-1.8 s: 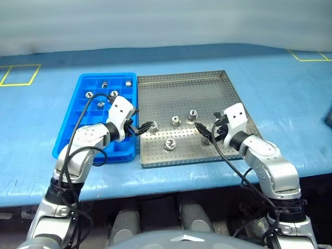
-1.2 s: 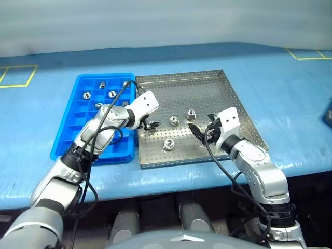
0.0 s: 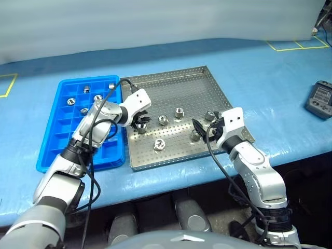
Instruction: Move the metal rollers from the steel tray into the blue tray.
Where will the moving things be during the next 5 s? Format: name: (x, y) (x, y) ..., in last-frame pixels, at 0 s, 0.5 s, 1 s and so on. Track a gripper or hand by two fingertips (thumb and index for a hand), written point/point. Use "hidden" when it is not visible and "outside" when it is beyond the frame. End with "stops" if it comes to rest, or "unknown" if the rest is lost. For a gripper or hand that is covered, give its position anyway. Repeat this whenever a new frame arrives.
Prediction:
metal roller: (141, 128) (143, 127) (141, 128) (141, 128) (119, 116) hidden hidden (76, 119) (71, 122) (71, 122) (76, 119)
metal roller: (159, 145) (160, 145) (159, 145) (158, 144) (160, 143) (170, 143) (173, 144) (168, 143) (162, 141) (148, 132) (121, 116)
metal roller: (163, 120) (164, 120) (163, 120) (163, 119) (165, 119) (178, 120) (181, 120) (175, 120) (168, 119) (168, 119) (172, 119)
metal roller: (179, 113) (180, 113) (179, 113) (178, 112) (181, 112) (195, 115) (198, 115) (192, 114) (185, 113) (184, 113) (188, 114)
metal roller: (196, 135) (196, 136) (195, 135) (195, 135) (198, 136) hidden hidden (204, 136) (201, 135) (199, 135) hidden
metal roller: (210, 116) (211, 116) (210, 116) (210, 115) (213, 116) (226, 122) (230, 123) (223, 120) (216, 117) (215, 117) (219, 119)
left gripper: (151, 119)/(147, 112) (151, 126)/(141, 117) (149, 136)/(140, 123) (147, 132)/(140, 125) (127, 118)/(118, 112) (94, 114)/(85, 112) (97, 104)/(70, 104) (145, 135)/(125, 124) (166, 149)/(154, 137) (156, 136)/(145, 128) (131, 118)/(119, 111)
right gripper: (192, 119)/(214, 112) (189, 120)/(210, 113) (189, 121)/(210, 114) (190, 120)/(211, 113) (170, 136)/(185, 120) (167, 135)/(183, 119) (169, 132)/(186, 117) (182, 138)/(200, 124) (188, 139)/(207, 126) (181, 140)/(199, 125) (163, 144)/(178, 126)

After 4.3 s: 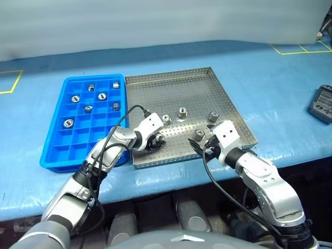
metal roller: (68, 123) (74, 121) (85, 115) hidden (87, 112) (61, 126) (55, 129) (61, 125) (59, 126) (55, 129) (54, 130)
metal roller: (159, 139) (132, 122) (96, 127) hidden (77, 143) (56, 160) (51, 164) (56, 160) (55, 161) (51, 164) (50, 165)
metal roller: (166, 119) (170, 119) (179, 120) (186, 121) (182, 121) (172, 120) (167, 115) (171, 114) (169, 114) (167, 114) (167, 112)
metal roller: (183, 113) (187, 113) (197, 115) (204, 117) (200, 116) (178, 113) (174, 113) (179, 113) (176, 111) (174, 109) (174, 109)
metal roller: (199, 135) hidden hidden hidden hidden (195, 134) (191, 133) (195, 134) (194, 134) (191, 133) (190, 133)
metal roller: (213, 117) (218, 118) (228, 123) (235, 126) (231, 124) (208, 115) (204, 114) (208, 115) (207, 115) (204, 114) (203, 114)
left gripper: (166, 143)/(156, 135) (141, 125)/(129, 118) (106, 127)/(93, 123) (107, 119)/(91, 115) (171, 112)/(158, 103) (181, 123)/(171, 115) (161, 123)/(159, 116) (166, 118)/(162, 114) (174, 119)/(168, 111) (173, 117)/(168, 110) (175, 112)/(168, 107)
right gripper: (188, 139)/(207, 125) (170, 142)/(186, 126) (162, 143)/(177, 126) (163, 142)/(177, 125) (175, 135)/(192, 121) (188, 137)/(208, 125) (184, 134)/(204, 122) stops
human hand: outside outside (329, 212)/(330, 220) (325, 196)/(325, 206) (309, 163)/(312, 169) (280, 139)/(282, 153) (275, 136)/(278, 147) (280, 140)/(283, 150) (278, 139)/(281, 149) (275, 137)/(278, 147) (275, 141)/(280, 149)

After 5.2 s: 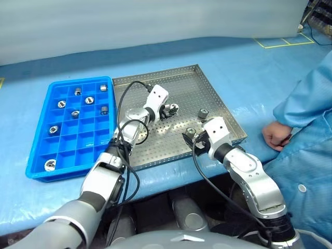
metal roller: (53, 130) (49, 133) (46, 135) (47, 134) (55, 129) (62, 125) (62, 124) (63, 124) (63, 124) (65, 122) (67, 121)
metal roller: (50, 165) (46, 169) (44, 171) (45, 170) (51, 164) (57, 159) (58, 159) (58, 158) (58, 158) (60, 157) hidden
metal roller: (167, 110) hidden hidden (160, 108) (154, 123) (155, 126) (159, 122) (161, 119) (162, 120) (148, 119) (115, 119)
metal roller: (174, 109) (172, 109) (171, 108) (168, 106) (164, 119) (165, 122) (170, 118) (173, 116) (173, 117) (191, 112) (179, 118)
metal roller: (190, 133) (187, 132) (184, 132) (185, 132) (191, 133) (196, 134) hidden hidden hidden (198, 135) hidden
metal roller: (203, 114) (199, 112) (197, 112) (198, 112) (204, 114) (210, 116) (210, 116) (211, 116) (211, 116) hidden hidden
left gripper: (176, 110)/(168, 105) (177, 114)/(168, 106) (175, 112)/(167, 105) (171, 110)/(162, 104) (170, 125)/(160, 117) (170, 129)/(162, 119) (172, 127)/(166, 114) (174, 125)/(169, 111) (174, 126)/(169, 112) (161, 121)/(153, 113) (127, 120)/(117, 115)
right gripper: (182, 133)/(202, 121) (185, 134)/(205, 123) (187, 131)/(207, 121) (186, 129)/(208, 119) (173, 122)/(192, 112) (172, 120)/(190, 110) (171, 118)/(181, 113) (171, 117)/(174, 114) (170, 116)/(174, 115) (188, 110)/(196, 109) (175, 118)/(185, 114)
human hand: (275, 143)/(281, 150) (271, 139)/(276, 148) (268, 137)/(273, 147) (269, 138)/(274, 148) (275, 143)/(281, 154) (280, 148)/(287, 158) (281, 148)/(288, 159) (282, 149)/(289, 159) (282, 149)/(289, 159) (284, 150)/(290, 161) (286, 153)/(292, 163)

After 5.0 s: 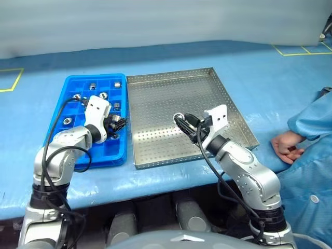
metal roller: (67, 121) hidden hidden hidden (88, 112) (96, 110) (97, 109) (96, 109) (93, 111) (76, 119) (54, 131)
metal roller: hidden hidden hidden hidden hidden hidden hidden hidden hidden (70, 148) (50, 163)
metal roller: (115, 119) (106, 124) (97, 130) (93, 132) (99, 129) (106, 126) (107, 126) (107, 126) (107, 126) hidden (70, 147)
metal roller: (179, 118) (179, 119) (179, 120) (170, 115) (139, 107) (128, 104) (137, 113) (140, 115) (141, 115) hidden (104, 124)
metal roller: hidden hidden hidden hidden hidden (223, 146) (223, 146) (223, 146) (219, 144) (205, 139) (190, 134)
metal roller: hidden hidden hidden (225, 122) (232, 125) (240, 129) (241, 130) (241, 130) (241, 130) hidden (202, 114)
left gripper: (127, 120)/(117, 115) (119, 117)/(105, 114) (110, 115)/(92, 112) (113, 117)/(90, 111) (120, 137)/(99, 125) (119, 142)/(97, 131) (118, 140)/(96, 130) (122, 137)/(100, 126) (143, 128)/(124, 116) (183, 128)/(169, 113) (199, 138)/(188, 126)
right gripper: (175, 118)/(185, 114) (175, 118)/(185, 115) (175, 119)/(185, 116) (166, 115)/(176, 111) (135, 108)/(143, 102) (125, 106)/(132, 99) (121, 106)/(133, 97) (125, 101)/(138, 92) (154, 106)/(169, 100) (198, 122)/(217, 118) (210, 125)/(231, 122)
human hand: (286, 153)/(292, 163) (290, 156)/(296, 167) (294, 160)/(300, 170) (297, 163)/(303, 174) (304, 170)/(309, 182) (312, 179)/(318, 192) (315, 182)/(320, 194) (315, 182)/(320, 195) (311, 177)/(316, 189) (294, 160)/(300, 171) (272, 142)/(279, 151)

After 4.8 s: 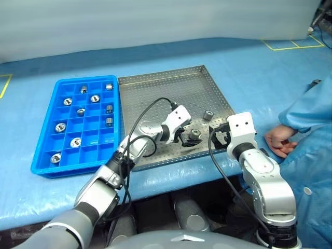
metal roller: (60, 127) (44, 138) (54, 132) (64, 125) (70, 121) (87, 113) hidden (87, 113) (85, 114) (78, 118) (74, 120)
metal roller: (56, 158) (41, 171) hidden hidden hidden hidden hidden hidden (77, 143) (71, 146) (68, 149)
metal roller: (76, 143) (61, 153) hidden hidden hidden (99, 129) hidden hidden (96, 131) (91, 134) (88, 135)
metal roller: (109, 122) (95, 128) hidden hidden hidden (128, 112) (156, 121) (175, 128) (174, 128) (169, 128) (165, 128)
metal roller: (195, 134) (182, 133) (158, 125) (134, 118) (108, 121) (98, 132) (106, 140) hidden hidden (100, 150) (100, 150)
metal roller: (208, 115) (194, 112) hidden hidden hidden (230, 124) (231, 125) (231, 125) (230, 124) hidden hidden
left gripper: (202, 141)/(190, 125) (195, 135)/(184, 128) (170, 128)/(159, 121) (145, 121)/(134, 114) (119, 123)/(108, 117) (110, 135)/(99, 128) (118, 138)/(101, 131) (145, 130)/(127, 116) (168, 129)/(152, 115) (179, 131)/(166, 120) (176, 129)/(166, 122)
right gripper: (210, 126)/(230, 122) (212, 125)/(232, 121) (203, 124)/(222, 120) (195, 123)/(213, 118) (187, 123)/(204, 118) (183, 124)/(199, 119) (182, 125)/(198, 119) (182, 125)/(198, 119) (184, 123)/(201, 118) (188, 122)/(206, 118) (189, 123)/(206, 119)
human hand: (279, 147)/(285, 157) (261, 134)/(269, 144) (243, 115)/(245, 123) (225, 96)/(221, 101) (175, 94)/(170, 95) (133, 105)/(129, 103) (157, 117)/(153, 115) (209, 86)/(206, 90) (256, 109)/(254, 108) (267, 114)/(265, 111) (262, 110)/(260, 108)

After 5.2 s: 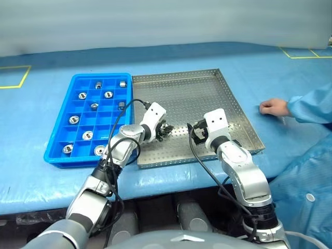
metal roller: (74, 120) (75, 119) (80, 117) (85, 114) (90, 112) (105, 106) (98, 109) (91, 112) (86, 114) stops
metal roller: (68, 149) (69, 148) (73, 145) (77, 142) hidden (96, 132) (89, 136) (83, 139) (78, 142) stops
metal roller: (88, 135) (89, 135) (92, 133) (97, 131) (102, 129) (115, 123) (108, 126) (102, 128) (98, 130) stops
metal roller: (164, 128) (164, 130) (168, 128) (172, 126) (145, 105) (129, 108) (124, 112) (119, 115) (116, 117) stops
metal roller: (100, 150) (101, 150) hidden (109, 146) (113, 144) (123, 140) hidden hidden hidden hidden hidden
metal roller: hidden (221, 120) (225, 121) (229, 123) (234, 126) (248, 134) (242, 130) (235, 126) (226, 123) (203, 123) (183, 131)
left gripper: (173, 127)/(165, 121) (168, 121)/(160, 114) (154, 116)/(144, 110) (142, 119)/(133, 114) (116, 128)/(105, 125) (115, 137)/(103, 134) (137, 134)/(126, 130) (159, 132)/(149, 126) (172, 131)/(163, 125) (170, 131)/(161, 125) (168, 131)/(159, 125)
right gripper: (187, 123)/(205, 119) (179, 125)/(198, 120) (160, 129)/(175, 122) (168, 129)/(176, 123) (142, 109)/(151, 102) (126, 113)/(133, 104) (162, 112)/(177, 106) (198, 112)/(220, 108) (223, 114)/(248, 111) (222, 116)/(246, 113) (219, 118)/(244, 115)
human hand: (262, 110)/(260, 108) (263, 112)/(261, 109) (268, 115)/(266, 112) (273, 118)/(271, 115) (279, 122)/(277, 119) (296, 135)/(295, 131) (270, 121)/(268, 119) (245, 107)/(242, 106) (225, 110)/(221, 109) (204, 118)/(197, 116) (186, 131)/(177, 128)

